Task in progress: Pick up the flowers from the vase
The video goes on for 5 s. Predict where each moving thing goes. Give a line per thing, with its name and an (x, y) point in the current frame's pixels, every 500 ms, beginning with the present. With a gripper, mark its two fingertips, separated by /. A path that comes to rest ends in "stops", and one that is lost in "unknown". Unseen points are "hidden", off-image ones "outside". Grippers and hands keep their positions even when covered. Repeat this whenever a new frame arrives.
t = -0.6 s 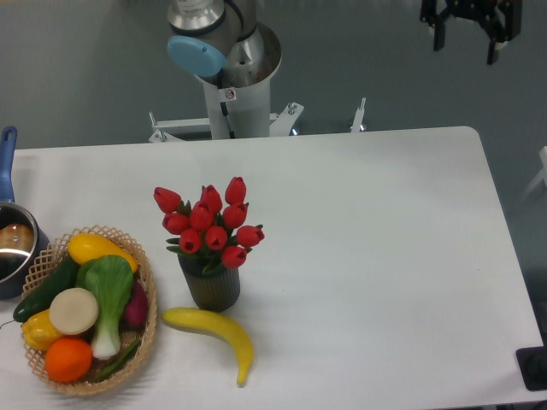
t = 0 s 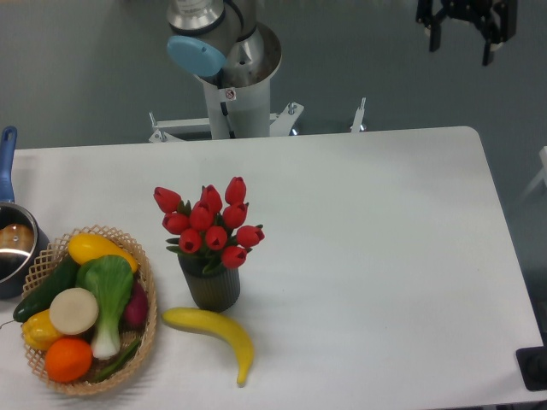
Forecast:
gripper: (488, 59)/(437, 48) (468, 74)/(419, 64) (445, 99)/(394, 89) (410, 132)/(359, 117) (354, 176)/(311, 153) (297, 214)/(259, 183) (260, 235)/(226, 200) (248, 251)/(216, 214) (236, 256)/(205, 217) (230, 262)/(200, 222) (222, 267)/(194, 226)

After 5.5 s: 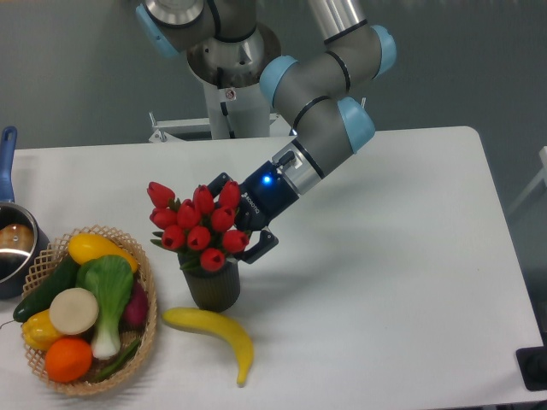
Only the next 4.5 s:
red tulip bouquet: (199, 231) (195, 233) (194, 231) (191, 213) (187, 186) (188, 158) (241, 136) (343, 121) (399, 124) (441, 132)
gripper: (214, 264)/(190, 230) (205, 258)/(193, 240) (203, 255)/(192, 240) (198, 243)/(186, 228) (193, 217)/(179, 201) (191, 193)/(175, 176) (220, 172)/(201, 156) (349, 158)/(325, 150) (443, 142)/(419, 141) (451, 148)/(428, 147)

